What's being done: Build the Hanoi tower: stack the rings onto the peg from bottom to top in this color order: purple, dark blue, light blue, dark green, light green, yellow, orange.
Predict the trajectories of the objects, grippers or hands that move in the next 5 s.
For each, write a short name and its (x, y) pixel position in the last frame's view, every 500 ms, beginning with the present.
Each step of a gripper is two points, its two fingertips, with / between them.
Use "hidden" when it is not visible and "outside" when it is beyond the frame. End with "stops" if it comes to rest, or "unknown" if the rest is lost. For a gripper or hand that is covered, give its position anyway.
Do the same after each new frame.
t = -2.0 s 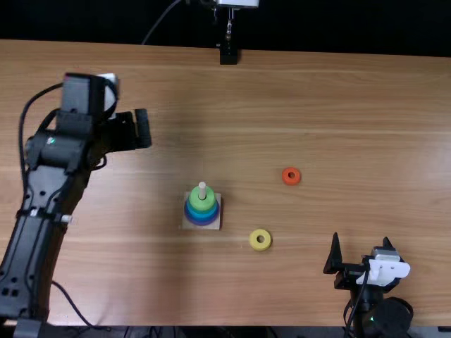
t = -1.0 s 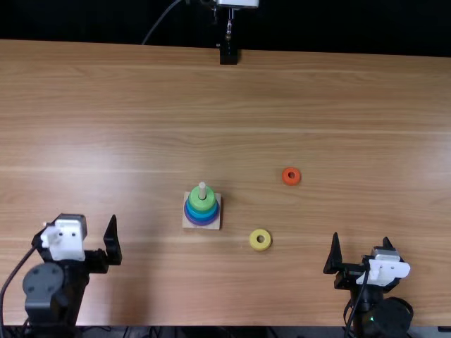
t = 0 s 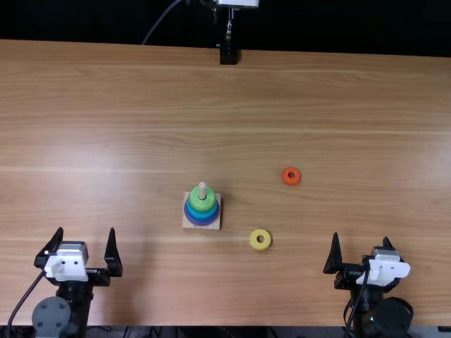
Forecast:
robot's left gripper: (66, 229)/(114, 230) (68, 239)/(115, 239) stops
robot's right gripper: (336, 234)/(383, 237) (336, 234)/(383, 237) (336, 234)/(383, 237) (336, 234)/(383, 237) (343, 228)/(393, 231) (313, 198)/(364, 190) (257, 219)/(300, 207) (251, 227)/(293, 218) (244, 237)/(284, 227) (244, 242)/(283, 232) (242, 247)/(275, 238)

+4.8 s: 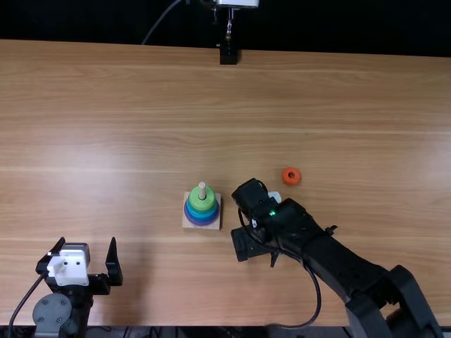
robot's right gripper: (241, 246)/(279, 236) (247, 245)/(270, 240) (243, 238)/(264, 233) (232, 215)/(255, 209) (218, 191)/(242, 185) (200, 185)/(224, 177) (190, 189)/(214, 180) (190, 191)/(213, 182) (186, 195)/(221, 182) (173, 179)/(216, 166) (222, 145)/(268, 142)

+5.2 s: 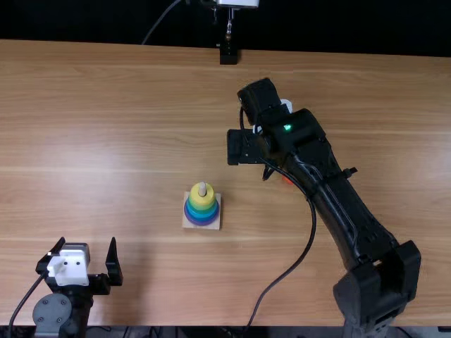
robot's right gripper: (234, 148)/(278, 147) (253, 144)/(294, 137) (269, 159)/(310, 153) (271, 179)/(310, 173) (269, 180)/(308, 173) (267, 180)/(306, 173) (273, 179)/(300, 174) (278, 178)/(295, 175) (279, 174)/(296, 171) (269, 173)/(287, 167) (234, 180)/(252, 170)

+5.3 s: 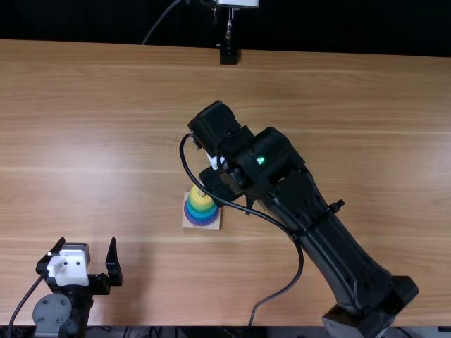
robot's right gripper: (213, 185)/(232, 173) (199, 191)/(217, 178) (196, 192)/(213, 179) (194, 194)/(212, 181) (181, 191)/(213, 169) (236, 136)/(276, 126) (302, 127)/(348, 126) (359, 141)/(413, 147) (358, 203)/(410, 208) (348, 219)/(398, 223) (334, 230)/(381, 233)

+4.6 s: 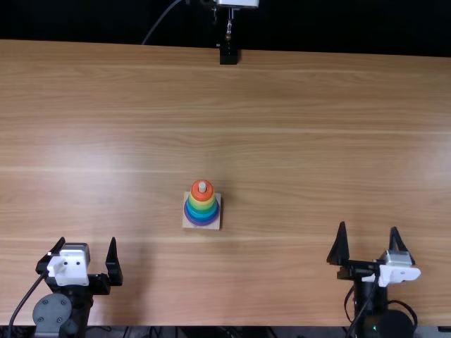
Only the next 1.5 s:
robot's right gripper: (344, 222)/(393, 226) (334, 231)/(381, 234) (329, 234)/(375, 235) (328, 234)/(374, 234)

